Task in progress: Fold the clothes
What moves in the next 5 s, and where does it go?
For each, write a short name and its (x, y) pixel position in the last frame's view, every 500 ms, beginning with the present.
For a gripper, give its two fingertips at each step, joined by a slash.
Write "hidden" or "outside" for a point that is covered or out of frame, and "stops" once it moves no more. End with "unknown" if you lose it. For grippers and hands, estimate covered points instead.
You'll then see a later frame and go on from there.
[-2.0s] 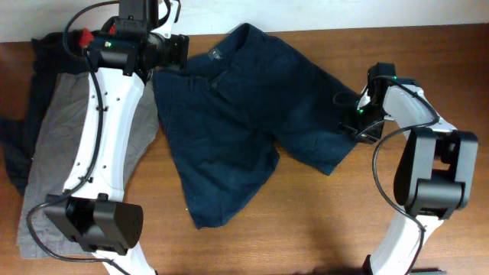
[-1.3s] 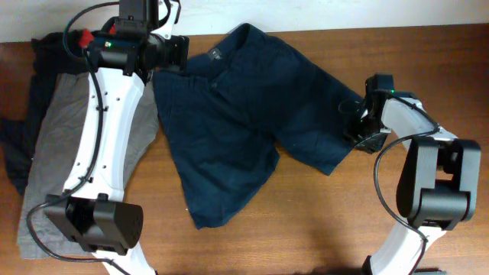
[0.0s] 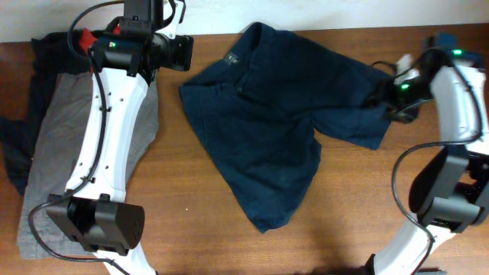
navy blue shorts: (279, 114) (279, 114) (279, 116) (309, 115) (319, 116) (321, 116) (322, 116) (287, 119) (272, 122) (273, 122) (286, 122)
robot's left gripper: (160, 44)/(188, 50) (160, 45)/(188, 51) (160, 45)/(188, 51) (160, 47)/(188, 53) (192, 60)/(215, 69) (245, 100)/(255, 116) (249, 110)/(255, 120) (213, 104)/(213, 104) (191, 98)/(191, 98) (191, 97)/(191, 97) (181, 104)/(190, 105)
robot's right gripper: (361, 107)/(381, 117) (320, 150)/(330, 153) (306, 154)/(307, 154) (351, 126)/(351, 126) (349, 102)/(374, 109) (346, 112)/(375, 120) (346, 114)/(375, 122) (345, 121)/(375, 130) (328, 159)/(344, 167) (318, 173)/(318, 173) (366, 161)/(366, 161)

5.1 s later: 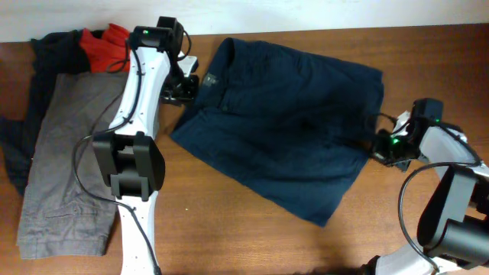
navy blue shorts: (288, 122) (293, 121) (293, 121) (293, 121) (293, 121) (294, 122) (295, 124) (286, 113) (281, 124) (270, 114) (270, 114)
robot's left gripper: (186, 104)/(196, 105) (185, 83)/(204, 85) (143, 51)/(185, 55) (165, 118)/(197, 124) (189, 144)/(191, 145) (191, 148)/(191, 148) (191, 148)/(191, 148) (178, 112)/(178, 112) (170, 103)/(170, 103) (184, 77)/(184, 77) (163, 63)/(194, 65)
robot's right gripper: (372, 154)/(372, 154) (388, 117)/(405, 127) (368, 151)/(398, 162) (327, 197)/(353, 205) (324, 208)/(345, 217) (329, 208)/(348, 219) (339, 219)/(339, 219) (378, 175)/(378, 175) (389, 141)/(389, 141) (361, 102)/(361, 102) (335, 85)/(362, 94)

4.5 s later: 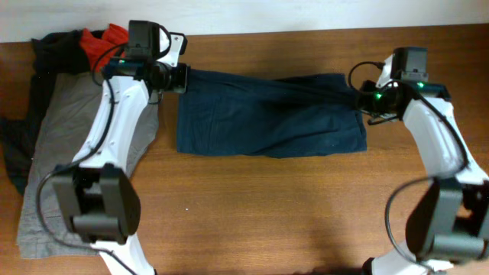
navy blue shorts: (270, 114) (270, 114) (270, 115) (269, 115) (268, 115) (269, 115) (274, 113) (301, 115) (302, 114) (301, 114) (311, 115)
robot's left gripper: (184, 77)/(184, 77) (163, 63)/(194, 65) (171, 102)/(201, 105) (182, 115)/(207, 117) (201, 120)/(201, 120) (191, 114)/(191, 114) (227, 98)/(227, 98) (300, 91)/(300, 91) (312, 84)/(338, 105) (257, 49)/(288, 60) (203, 57)/(238, 61)
robot's right gripper: (361, 102)/(361, 102) (335, 85)/(362, 94) (334, 114)/(364, 122) (334, 114)/(363, 121) (346, 116)/(348, 117) (328, 126)/(328, 126) (326, 126)/(326, 126) (326, 125)/(326, 125) (327, 119)/(327, 119) (316, 91)/(328, 97) (311, 112)/(311, 112)

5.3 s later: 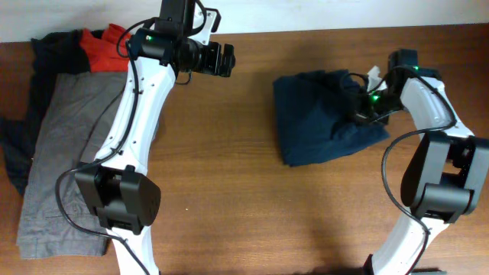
navy blue shorts: (326, 117) (323, 117) (308, 118) (274, 118) (285, 113) (305, 118) (313, 120) (318, 117) (328, 104) (381, 91) (387, 72)
robot's left gripper: (199, 56)/(234, 61) (194, 55)/(229, 61) (155, 52)/(191, 53) (121, 51)/(158, 47) (121, 49)/(157, 45) (121, 50)/(157, 46) (121, 52)/(158, 47) (121, 52)/(158, 48) (122, 52)/(159, 48) (122, 52)/(159, 48) (129, 51)/(166, 48)
robot's right gripper: (346, 117)/(346, 118) (349, 101)/(349, 101) (280, 106)/(281, 106) (220, 95)/(221, 95) (274, 81)/(274, 81) (336, 114)/(336, 114) (340, 121)/(369, 130) (340, 116)/(360, 117) (345, 109)/(346, 109) (420, 108)/(420, 108) (400, 96)/(400, 96)

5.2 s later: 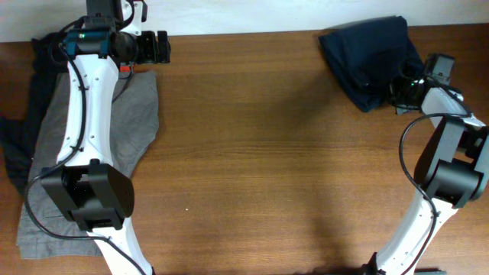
navy blue shorts: (371, 63) (372, 62) (372, 62) (380, 66) (390, 70) (400, 75) stops
robot's left gripper: (133, 51)/(170, 48) (133, 51)/(170, 48) (135, 51)/(171, 49) (137, 50)/(173, 48) (148, 53)/(184, 53) stops
robot's right gripper: (386, 91)/(387, 91) (384, 79)/(403, 89) (362, 46)/(395, 45) (364, 65)/(393, 70) (388, 70)/(416, 83) (388, 70)/(418, 80) (385, 12)/(432, 12) (302, 54)/(341, 41) (311, 45)/(354, 30) (358, 98)/(409, 88) (337, 154)/(378, 146)

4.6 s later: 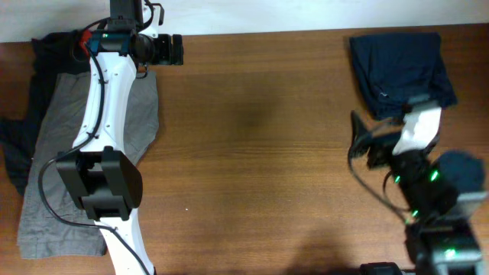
robot's left gripper: (148, 51)/(183, 51) (147, 51)/(183, 51) (147, 51)/(183, 51) (148, 51)/(183, 51) (147, 51)/(183, 51) (140, 45)/(177, 45) (116, 90)/(158, 91) (113, 155)/(157, 155) (115, 171)/(157, 169) (118, 176)/(160, 175) (118, 176)/(161, 175)
robot's right gripper: (353, 115)/(401, 105) (336, 159)/(376, 151) (336, 169)/(375, 163) stops

